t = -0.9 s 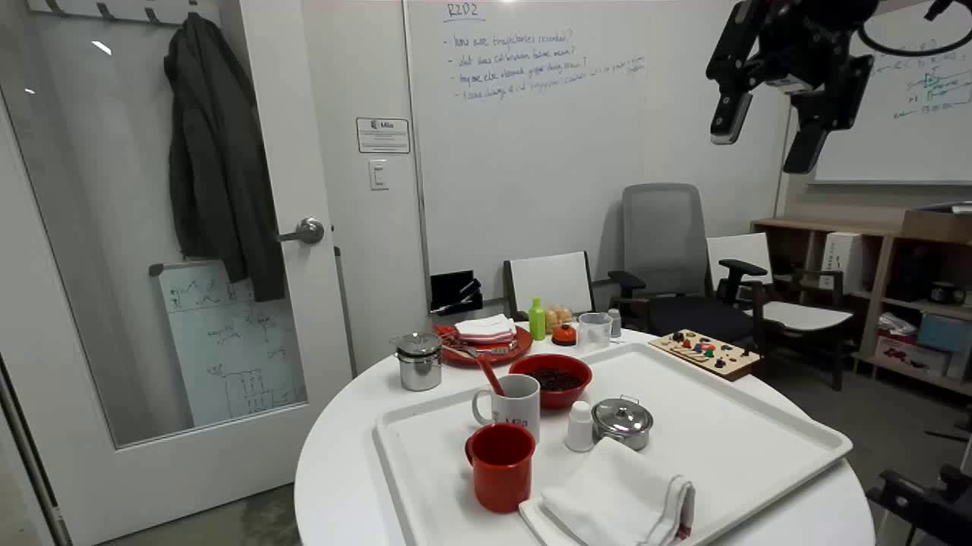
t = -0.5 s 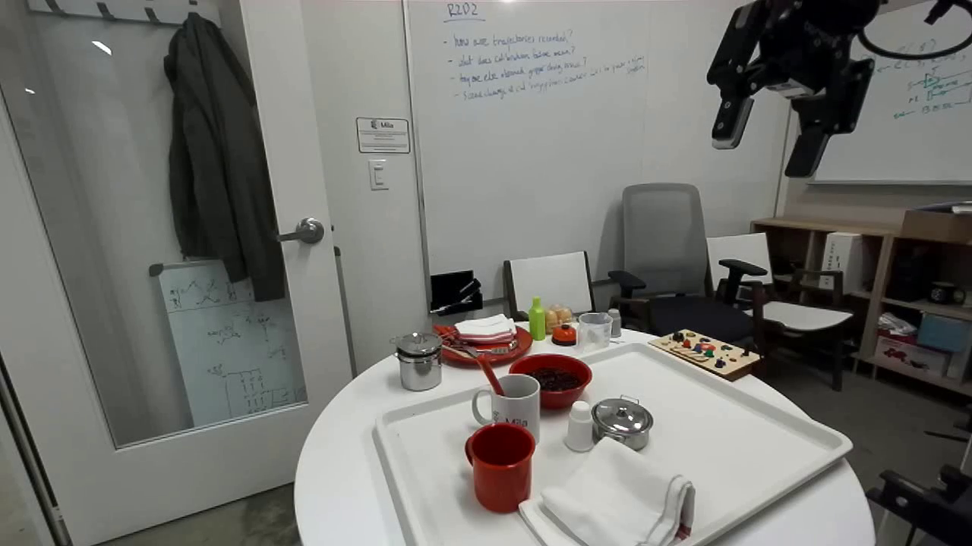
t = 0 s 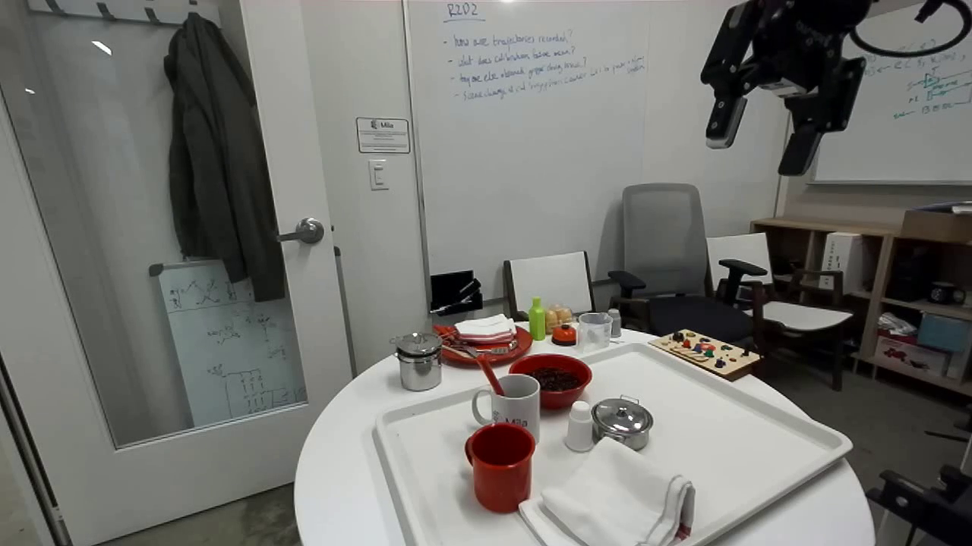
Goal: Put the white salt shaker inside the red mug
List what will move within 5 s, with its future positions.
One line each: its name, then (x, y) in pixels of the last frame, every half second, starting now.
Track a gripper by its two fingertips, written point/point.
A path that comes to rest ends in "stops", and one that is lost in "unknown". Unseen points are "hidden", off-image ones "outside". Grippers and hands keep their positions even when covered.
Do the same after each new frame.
gripper: (786, 174)/(718, 150) (721, 209)/(664, 204) (659, 268)/(603, 277) (643, 289)/(587, 298) (648, 324)/(592, 336) (627, 356)/(576, 368) (610, 378)/(562, 391) (606, 387)/(558, 401) (605, 390)/(557, 403) (603, 397)/(553, 406) (610, 407)/(560, 416)

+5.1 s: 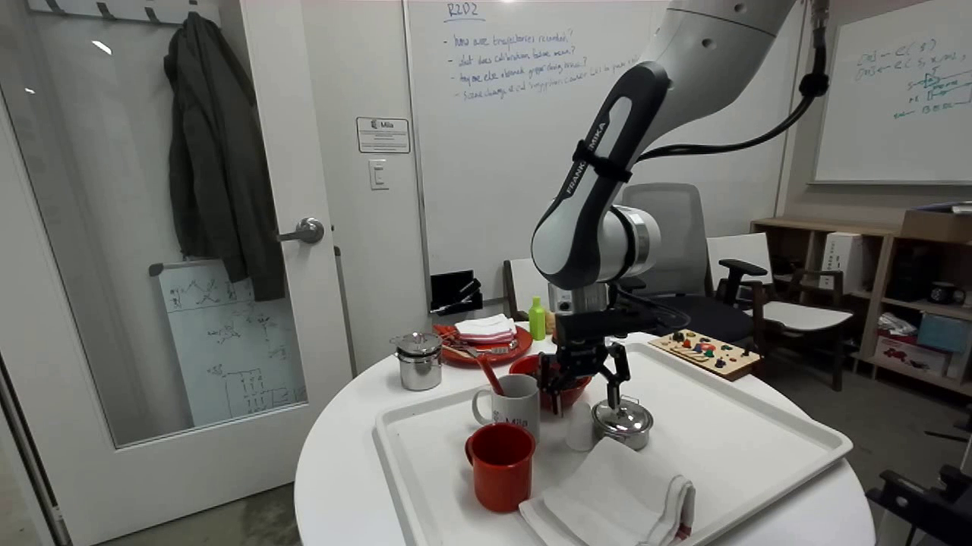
white salt shaker: (580, 426) (580, 426) (580, 426) (577, 423) (578, 407) (571, 400) (543, 400) (520, 409) (508, 421) (504, 453) (504, 473)
gripper: (610, 408)/(560, 417) (605, 414)/(563, 422) (592, 419)/(571, 423) (589, 416)/(568, 420) (593, 398)/(572, 405) (584, 387)/(565, 398) (557, 387)/(540, 400) (529, 389)/(514, 404) (519, 410)/(504, 425) (515, 405)/(491, 430) (519, 392)/(486, 425)

